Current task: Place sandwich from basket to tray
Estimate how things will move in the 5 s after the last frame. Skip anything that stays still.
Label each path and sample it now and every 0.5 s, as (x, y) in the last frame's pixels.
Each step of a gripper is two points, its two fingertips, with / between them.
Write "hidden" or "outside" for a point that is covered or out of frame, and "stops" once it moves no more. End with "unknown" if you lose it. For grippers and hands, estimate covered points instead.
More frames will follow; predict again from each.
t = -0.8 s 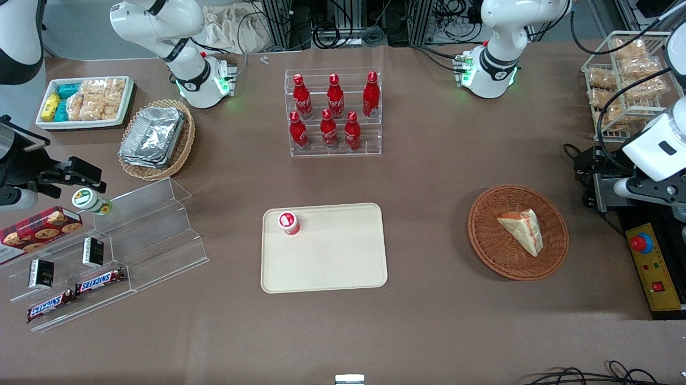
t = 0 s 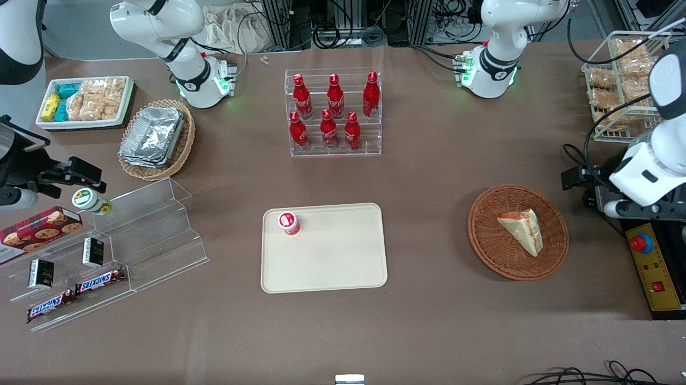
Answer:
triangular sandwich: (523, 230) (523, 230) (523, 230) (523, 230) (523, 230) (522, 231) (530, 229) (541, 214) (477, 199) (437, 212) (402, 229)
gripper: (563, 187)/(605, 189) (542, 215)/(575, 205) (531, 229)/(556, 212) (519, 230)/(541, 212) (518, 229)/(539, 211) (516, 230)/(528, 217) (520, 230)/(526, 222) (540, 211)/(545, 206) (483, 189)/(490, 185) (393, 201)/(399, 199) (364, 229)/(371, 228)

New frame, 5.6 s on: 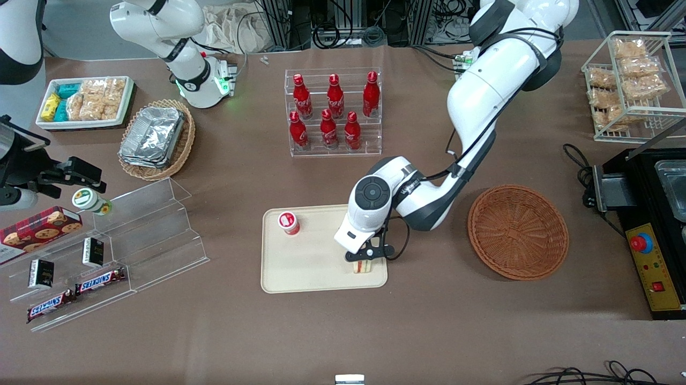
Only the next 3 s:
gripper: (358, 240)/(364, 239) (354, 243)/(372, 241) (356, 242)/(387, 237) (385, 227)/(419, 217) (450, 200)/(489, 188) (517, 189)/(556, 173) (551, 177)/(594, 165)

